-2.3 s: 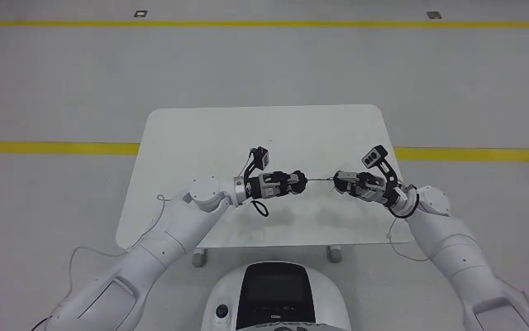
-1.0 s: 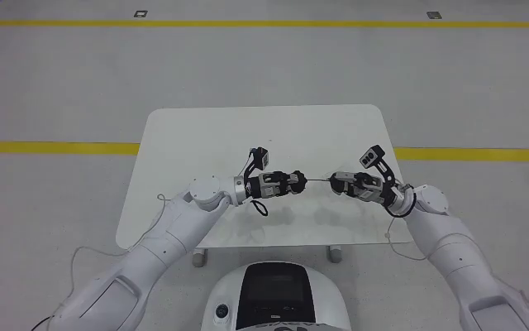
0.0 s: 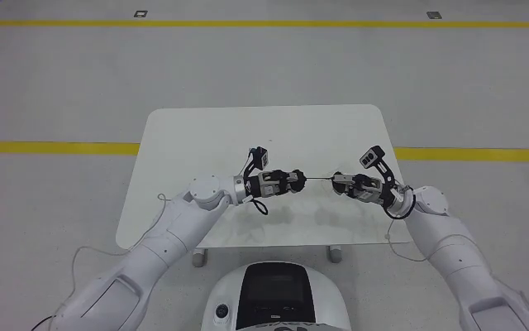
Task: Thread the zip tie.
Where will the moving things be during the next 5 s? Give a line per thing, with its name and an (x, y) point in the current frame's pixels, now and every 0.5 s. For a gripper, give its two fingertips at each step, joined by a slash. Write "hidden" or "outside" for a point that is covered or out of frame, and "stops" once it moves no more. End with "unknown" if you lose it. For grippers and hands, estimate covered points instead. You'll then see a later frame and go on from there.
black zip tie: (319, 178) (322, 176) (323, 177) (320, 180) (316, 184) (311, 188) (310, 190) (308, 192) (307, 194) stops
robot's left gripper: (305, 178)/(305, 178) (304, 184)/(307, 172) (306, 200)/(308, 171) (315, 211)/(317, 180) (317, 210)/(319, 179) (319, 202)/(321, 183) (320, 196)/(321, 189) (317, 194)/(318, 189) stops
robot's right gripper: (331, 178)/(331, 179) (334, 175)/(334, 175) (334, 175)/(334, 175) (333, 178)/(332, 179) (327, 184)/(326, 184) (324, 185)/(324, 186) (324, 192)/(324, 192) (321, 194)/(321, 194) (319, 194)/(319, 194) (318, 194)/(318, 195) (330, 184)/(322, 198)

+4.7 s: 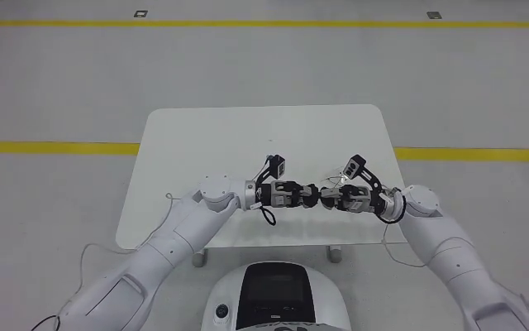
black zip tie: (307, 195) (304, 196) (299, 183) (295, 175) (293, 168) stops
robot's left gripper: (319, 194)/(319, 194) (316, 196)/(316, 195) (311, 172)/(311, 172) (307, 179)/(307, 179) (306, 166)/(306, 166) stops
robot's right gripper: (318, 194)/(318, 195) (339, 178)/(322, 206) (343, 176)/(323, 208) (343, 176)/(323, 208) (343, 176)/(323, 208) (343, 176)/(323, 208) (352, 167)/(338, 196) (333, 159)/(339, 190) (333, 159)/(339, 190) (332, 144)/(349, 172) (327, 133)/(352, 157)

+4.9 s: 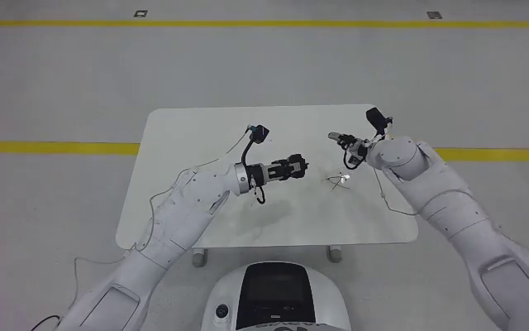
robot's right gripper: (327, 133)/(352, 157) (326, 130)/(353, 152) (329, 135)/(362, 149) (326, 140)/(362, 152) (328, 140)/(366, 149) (326, 152)/(365, 160) (331, 159)/(373, 167) (322, 166)/(363, 174) (323, 166)/(364, 173) (327, 171)/(352, 177) (331, 179)/(346, 182)

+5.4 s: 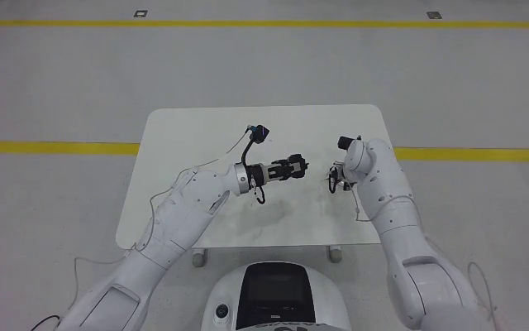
black zip tie: (338, 181) (338, 181) (338, 181) (338, 181) (338, 181) (340, 180) (342, 172) (340, 172) (343, 170) (345, 163) (347, 154)
robot's right gripper: (333, 181)/(344, 183) (334, 181)/(341, 183) (333, 180)/(340, 182) (335, 181)/(338, 181) (336, 179)/(337, 179) (339, 179)/(340, 179) (341, 172)/(341, 172) (338, 171)/(338, 171) (335, 171)/(335, 171) (352, 157)/(352, 157) (345, 155)/(345, 155)

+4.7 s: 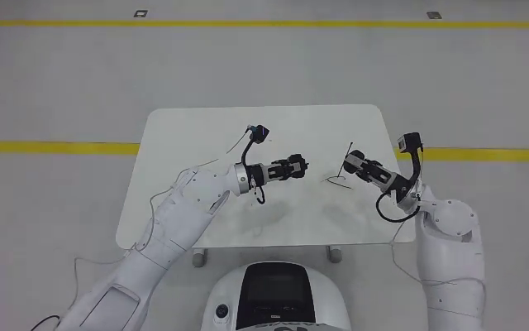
black zip tie: (293, 166) (304, 170) (310, 172) (300, 171) (300, 172) stops
black zip tie: (345, 160) (349, 150) (353, 141) (354, 139) (343, 146) (336, 151) (332, 152) (330, 153) (329, 153) (327, 155) (326, 157)
robot's left gripper: (306, 164)/(306, 164) (315, 170)/(315, 170) (323, 170)/(323, 170) (309, 166)/(309, 166) (311, 167)/(311, 167) stops
robot's right gripper: (344, 156)/(344, 156) (357, 136)/(357, 137) (353, 138)/(353, 138) (356, 135)/(356, 135) (343, 144)/(343, 144) (335, 147)/(336, 148) (331, 149)/(332, 149) (329, 150)/(329, 150) (328, 150)/(328, 150) stops

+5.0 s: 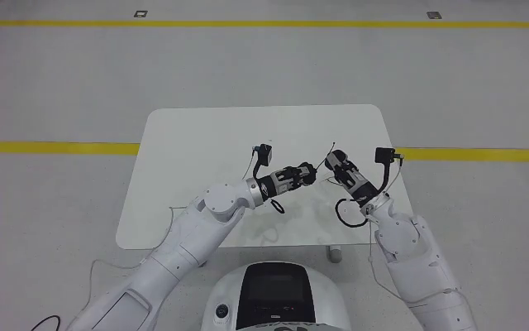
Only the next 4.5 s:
black zip tie: (326, 157) (327, 159) (326, 159) (322, 161) (318, 164) (317, 166) (316, 168) (315, 167) (313, 165) (321, 168)
robot's right gripper: (326, 154)/(326, 154) (327, 155)/(327, 155) (325, 155)/(325, 155) (321, 157)/(321, 157) (319, 159)/(319, 159) (318, 161)/(318, 161) (318, 164)/(325, 163) (327, 167)/(334, 171) (372, 160)/(342, 180) (371, 159)/(338, 182)

